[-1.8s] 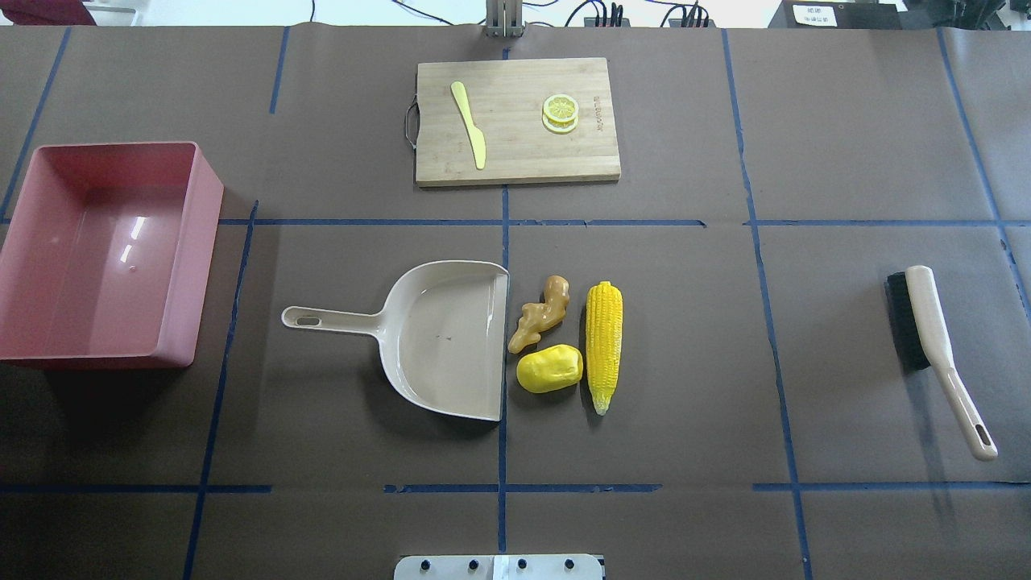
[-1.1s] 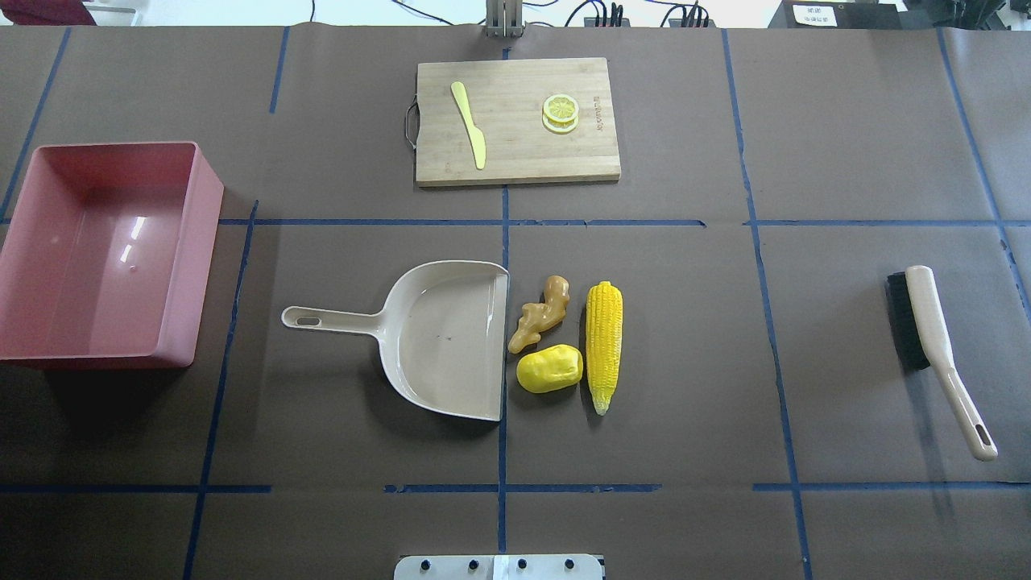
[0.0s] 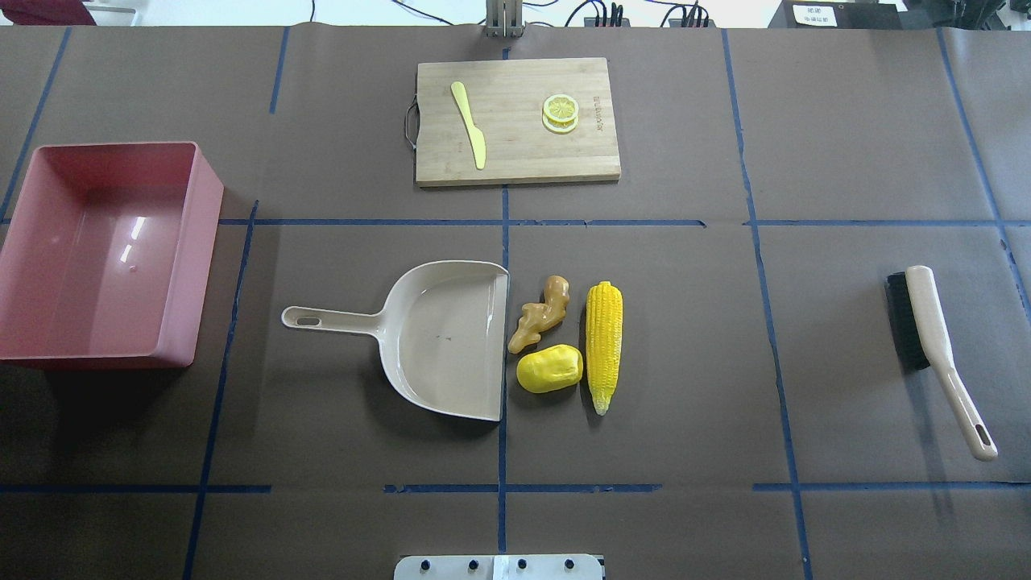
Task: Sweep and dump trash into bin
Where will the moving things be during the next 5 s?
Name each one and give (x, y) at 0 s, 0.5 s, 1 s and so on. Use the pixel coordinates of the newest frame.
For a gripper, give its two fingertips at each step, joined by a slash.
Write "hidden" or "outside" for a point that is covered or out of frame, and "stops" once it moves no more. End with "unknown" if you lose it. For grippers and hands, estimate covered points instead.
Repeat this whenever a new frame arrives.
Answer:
beige hand brush with black bristles: (936, 350) (936, 350) (936, 350) (936, 350) (936, 350) (936, 350) (928, 348) (903, 344) (878, 339) (854, 334) (832, 327)
robot's left gripper: outside outside (57, 202)/(82, 242) (165, 211)/(187, 259) (231, 241)/(249, 292) (243, 243)/(262, 294) (252, 246)/(271, 297) (270, 253)/(290, 305) (303, 272)/(317, 326) (327, 267)/(329, 322) (345, 292)/(344, 347)
robot's right gripper: outside outside outside (1003, 322)/outside (943, 351)/(1005, 355) (929, 396)/(992, 397) (929, 421)/(987, 420) (937, 423)/(955, 422) (893, 418)/(910, 416) (866, 415)/(882, 412) (842, 407)/(858, 404)

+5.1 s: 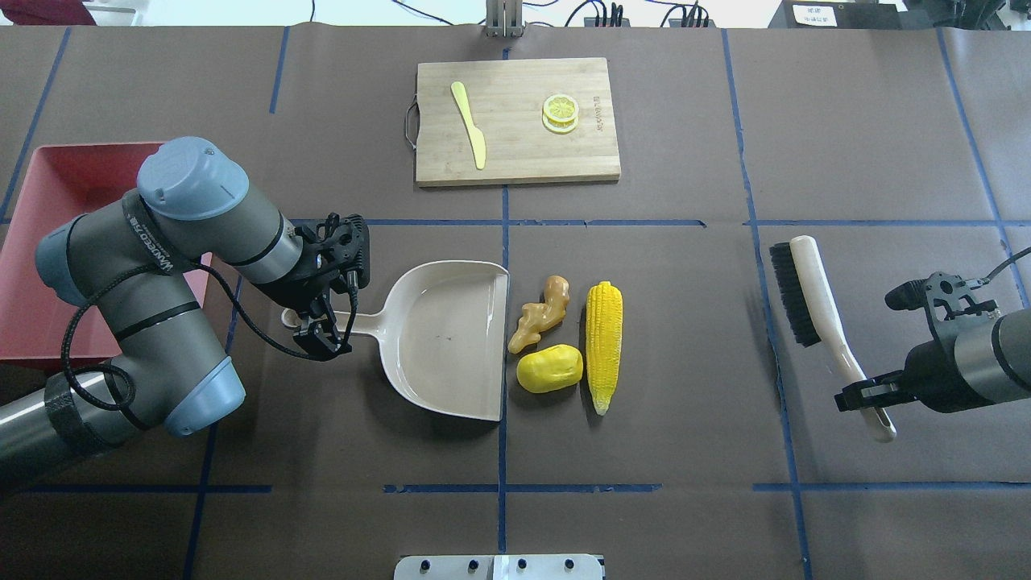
beige dustpan: (432, 337) (432, 337) (432, 337) (432, 337) (431, 322) (429, 313) (425, 315) (422, 326) (428, 335) stops
beige hand brush with black bristles: (826, 325) (785, 319) (743, 313) (703, 319) (685, 350) (673, 372) (659, 382) (650, 383) (631, 382) (607, 379) (580, 375)
yellow corn cob: (604, 345) (604, 345) (604, 345) (604, 345) (604, 345) (604, 345) (604, 345) (604, 345) (595, 345) (575, 343) (549, 341)
tan ginger root: (541, 316) (541, 316) (541, 316) (541, 316) (541, 316) (542, 315) (543, 314) (543, 314) (543, 314) (532, 313) (511, 313)
yellow lumpy toy potato: (549, 369) (549, 369) (549, 369) (549, 369) (549, 369) (549, 369) (549, 369) (549, 369) (546, 370) (528, 372) (506, 375)
robot's left gripper: (346, 296)/(346, 351) (351, 307)/(350, 358) (354, 313)/(354, 358) (354, 316)/(354, 356) (354, 319)/(354, 344) (353, 315)/(353, 335) (349, 314)/(349, 335) (344, 326)/(344, 347) (350, 333)/(350, 354) stops
robot's right gripper: (835, 403)/(851, 400) (792, 382)/(808, 380) (748, 386)/(765, 385) (698, 394)/(716, 393) (676, 425)/(695, 426) (664, 450)/(683, 451) (651, 456)/(670, 458) (638, 456)/(657, 457) (621, 452)/(640, 453) (599, 450)/(618, 451) (565, 443)/(584, 444)

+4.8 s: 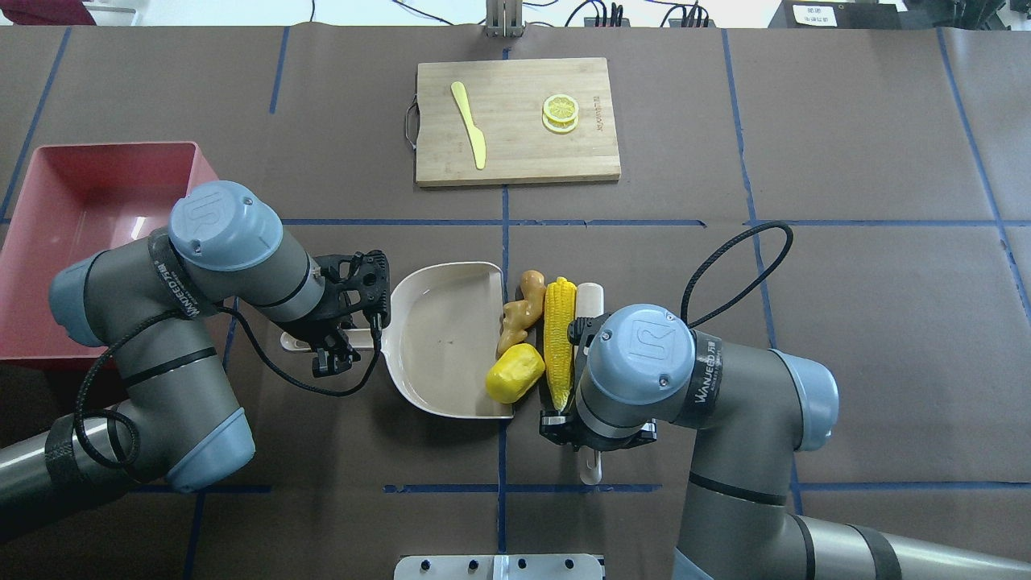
beige dustpan: (433, 340) (435, 342) (437, 344) (438, 345) (439, 345) (439, 344) (439, 341) (442, 336) (441, 328) (411, 298) (273, 235)
beige hand brush with black bristles: (590, 377) (560, 371) (530, 364) (505, 360) (491, 366) (492, 373) (504, 374) (533, 371) (586, 369) (655, 362) (715, 341)
yellow corn cob: (559, 342) (529, 339) (500, 337) (477, 335) (471, 335) (472, 334) (477, 332) (483, 327) (482, 317) (448, 285) (313, 224)
tan ginger root: (522, 313) (489, 315) (455, 318) (434, 321) (432, 323) (432, 323) (435, 320) (440, 316) (436, 307) (401, 278) (262, 220)
yellow lumpy toy potato: (514, 374) (490, 379) (466, 384) (444, 383) (435, 380) (436, 379) (440, 375) (447, 372) (446, 364) (415, 335) (280, 275)
robot's left gripper: (354, 339)/(354, 360) (355, 340)/(355, 361) (358, 346)/(358, 367) (359, 346)/(358, 367) (361, 346)/(361, 366) (360, 346)/(360, 367) (361, 343)/(361, 364) (368, 341)/(369, 361) (366, 339)/(367, 360) (341, 310)/(344, 331) (217, 235)/(222, 254)
robot's right gripper: (576, 445)/(595, 446) (545, 439)/(564, 440) (515, 433)/(534, 434) (486, 428)/(505, 429) (472, 432)/(492, 433) (472, 446)/(491, 448) (485, 447)/(505, 448) (507, 442)/(528, 444) (564, 447)/(585, 449) (642, 437)/(663, 441) (707, 419)/(728, 421)

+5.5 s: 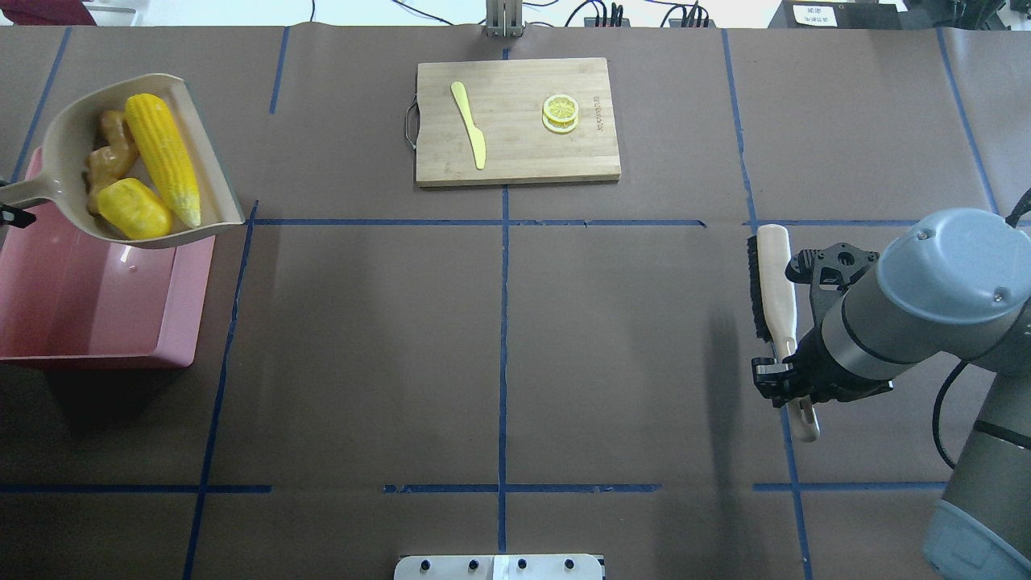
beige dustpan: (122, 166) (26, 165) (10, 181) (10, 201) (15, 191) (38, 186) (152, 221) (266, 256) (314, 286) (354, 316) (392, 345)
beige hand brush with black bristles: (780, 319) (838, 309) (859, 311) (872, 314) (881, 317) (892, 322) (910, 330) (928, 337) (935, 340) (941, 343) (947, 345)
yellow corn cob: (166, 158) (60, 159) (85, 190) (148, 238) (170, 259) (172, 264) (172, 264) (172, 264) hidden hidden hidden
tan ginger root: (111, 158) (15, 158) (9, 172) (37, 203) (98, 220) (140, 222) (140, 222) (140, 222) hidden hidden hidden
yellow lumpy toy potato: (134, 209) (29, 212) (11, 231) (24, 255) (87, 267) (135, 272) (135, 273) (135, 274) hidden hidden hidden
robot's left gripper: (24, 203)/(30, 223) outside outside outside outside outside outside (166, 234)/(162, 257) (264, 288)/(260, 309) (297, 306)/(294, 327) (312, 332)/(309, 353)
robot's right gripper: (775, 400)/(797, 401) (842, 388)/(864, 387) (869, 393)/(892, 392) (877, 395)/(899, 394) (879, 396)/(901, 395) (901, 403)/(924, 401) (917, 412)/(939, 410) (937, 418)/(957, 417) (958, 421)/(978, 420) stops

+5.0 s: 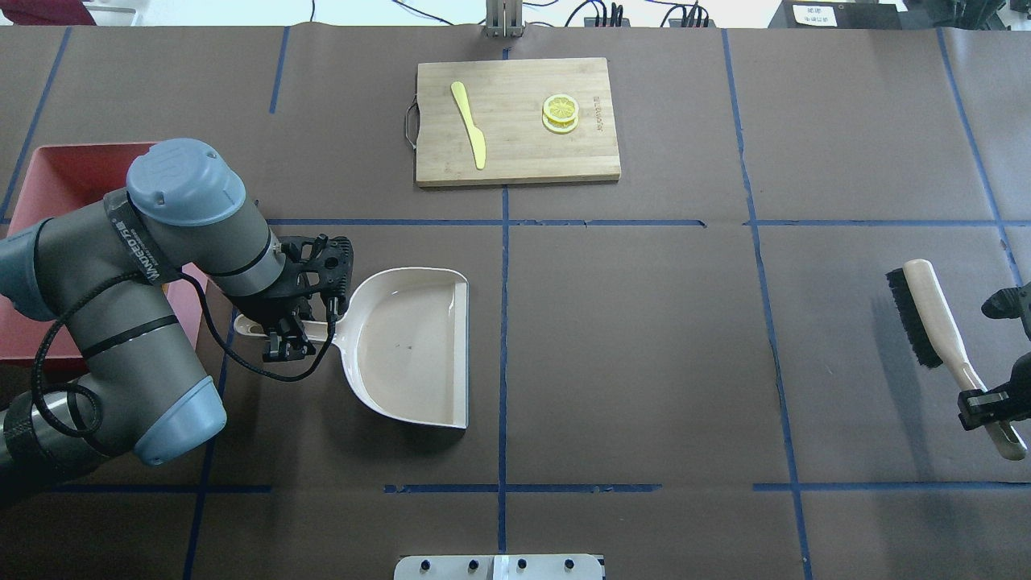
robot's left gripper: (311, 331)/(308, 352) (320, 337)/(317, 357) (337, 312)/(329, 364) (337, 296)/(331, 354) (333, 286)/(329, 343) (273, 244)/(275, 305) (66, 165)/(97, 220) outside outside outside outside
robot's right gripper: (963, 423)/(982, 421) (963, 423)/(983, 421) (969, 428)/(989, 426) (962, 432)/(980, 430) (962, 428)/(992, 427) (981, 401)/outside outside outside outside outside outside

